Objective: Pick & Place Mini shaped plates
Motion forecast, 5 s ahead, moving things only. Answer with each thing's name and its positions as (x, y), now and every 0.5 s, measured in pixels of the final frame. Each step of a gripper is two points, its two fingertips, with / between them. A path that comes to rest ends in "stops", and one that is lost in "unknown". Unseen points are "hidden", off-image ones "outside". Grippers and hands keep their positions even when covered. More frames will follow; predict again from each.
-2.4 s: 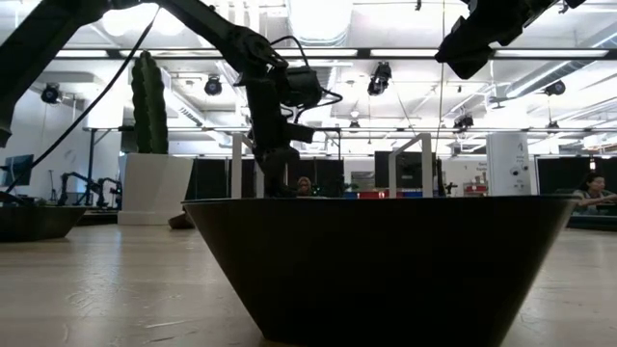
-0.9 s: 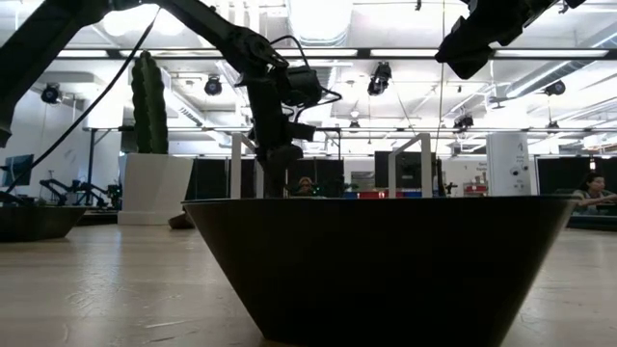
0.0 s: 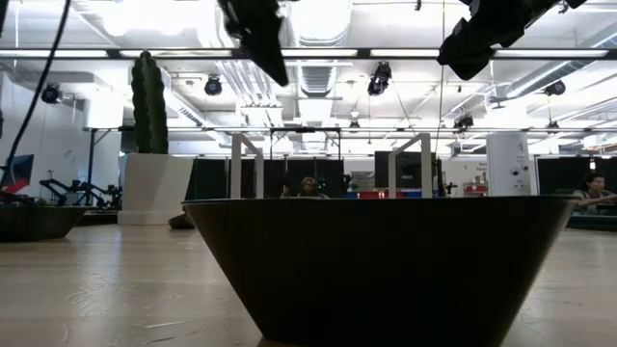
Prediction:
small black bowl: (33, 223) (33, 223) (33, 223) (33, 223) (33, 223) (57, 211) (119, 181) (228, 145) (315, 123) (352, 121) (363, 133)
robot's left gripper: (287, 80)/(287, 79) (189, 84)/(190, 83) (61, 132)/(63, 132) (46, 156)/(53, 159) (36, 185)/(45, 190) (28, 214)/(35, 218) (76, 186)/(76, 186) (219, 126)/(219, 126) (314, 99)/(314, 99) (343, 120)/(343, 120) (359, 134)/(359, 134)

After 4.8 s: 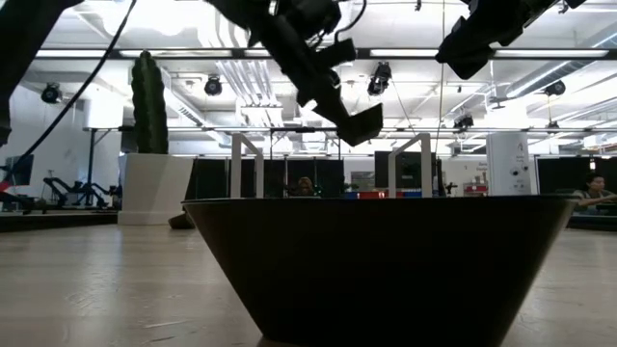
small black bowl: (362, 126) (365, 143) (377, 164) (379, 182) hidden hidden hidden hidden hidden hidden hidden
small black square dish: (465, 57) (464, 56) (462, 52) (463, 47) (463, 47) (463, 47) (468, 47) (504, 53) (575, 79) (615, 106) hidden
robot's left gripper: (354, 129)/(354, 129) (359, 147)/(359, 147) (372, 172)/(372, 172) (371, 191)/(371, 191) (367, 192)/(367, 194) (366, 163)/(367, 165) (341, 87)/(340, 87) outside outside outside outside
robot's right gripper: (443, 54)/(440, 59) (442, 54)/(439, 58) (440, 46)/(437, 51) (442, 39)/(438, 43) (442, 38)/(438, 43) (442, 39)/(438, 43) (444, 40)/(440, 45) (507, 57)/(500, 62) outside outside outside

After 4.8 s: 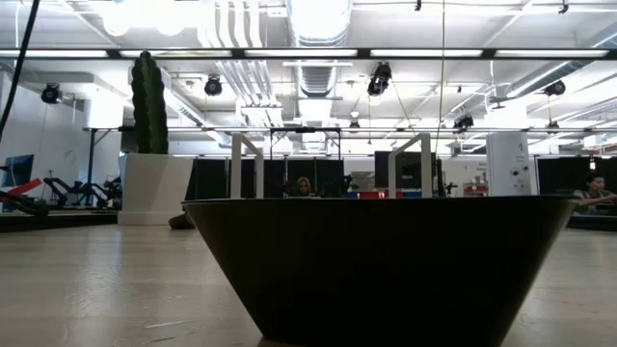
small black square dish: hidden hidden hidden hidden (429, 57) (397, 91) (358, 134) (326, 172) (327, 184) (328, 191) hidden
robot's right gripper: outside outside outside outside (466, 70)/(466, 70) (361, 68)/(361, 68) (331, 127)/(331, 127) (320, 163)/(320, 163) (322, 175)/(322, 175) (321, 180)/(321, 180) (322, 190)/(322, 190)

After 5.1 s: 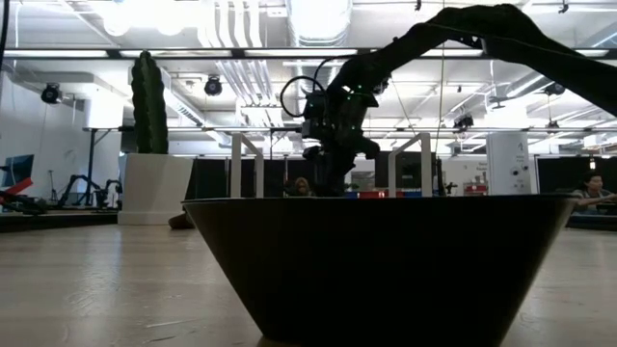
robot's left gripper: outside outside outside outside (218, 2)/(221, 3) (207, 59)/(206, 61) (196, 113)/(194, 114) (198, 142)/(196, 143) (192, 169)/(189, 170) (172, 200)/(168, 202) (175, 208)/(172, 211)
robot's right gripper: (322, 191)/(322, 191) (322, 193)/(322, 193) (326, 198)/(323, 198) (327, 185)/(323, 184) (334, 132)/(334, 132) (346, 90)/(346, 90) (379, 59)/(379, 59) (408, 33)/(408, 33) (434, 10)/(434, 10) (432, 16)/(432, 16) (432, 16)/(432, 16)

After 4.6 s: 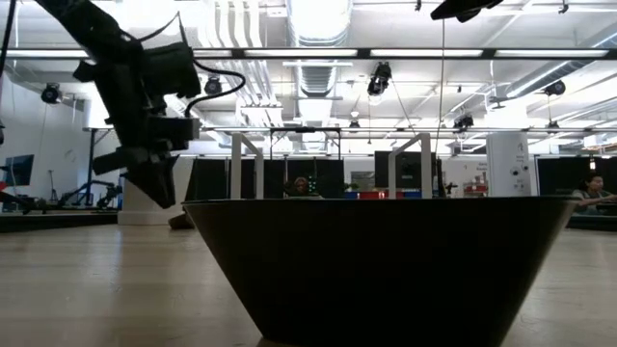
shallow dark mini plate: (187, 221) (187, 221) (187, 221) (188, 218) (190, 213) (192, 207) (228, 180) (264, 153) (300, 126) (295, 153) (290, 180)
robot's left gripper: (174, 202)/(170, 205) (174, 210)/(170, 213) (174, 218)/(170, 221) (179, 224)/(176, 228) (179, 224)/(176, 228) (189, 210)/(189, 211) (212, 148)/(212, 148) (244, 106)/(244, 106) (308, 126)/(308, 126) (315, 158)/(315, 158) (294, 180)/(294, 180)

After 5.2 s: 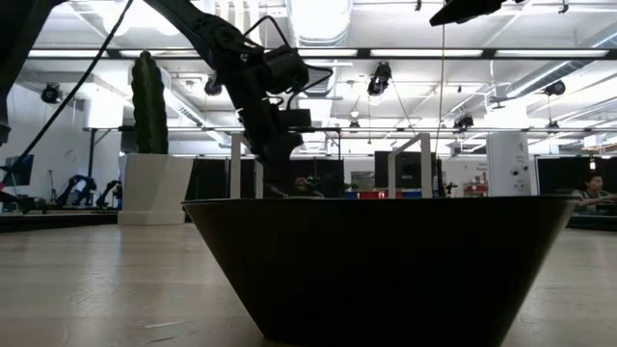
shallow dark mini plate: (288, 191) (299, 181) (303, 177) (289, 192) (282, 198) (281, 200) (278, 201) (277, 200) hidden hidden hidden
robot's left gripper: (292, 190)/(292, 190) (299, 185)/(299, 185) (310, 172)/(310, 172) (297, 195)/(297, 195) (289, 198)/(289, 198) (286, 199)/(286, 199) (284, 199)/(285, 200) (282, 194)/(283, 195) (296, 199)/(295, 199) (293, 208)/(292, 209) (289, 217)/(288, 218)

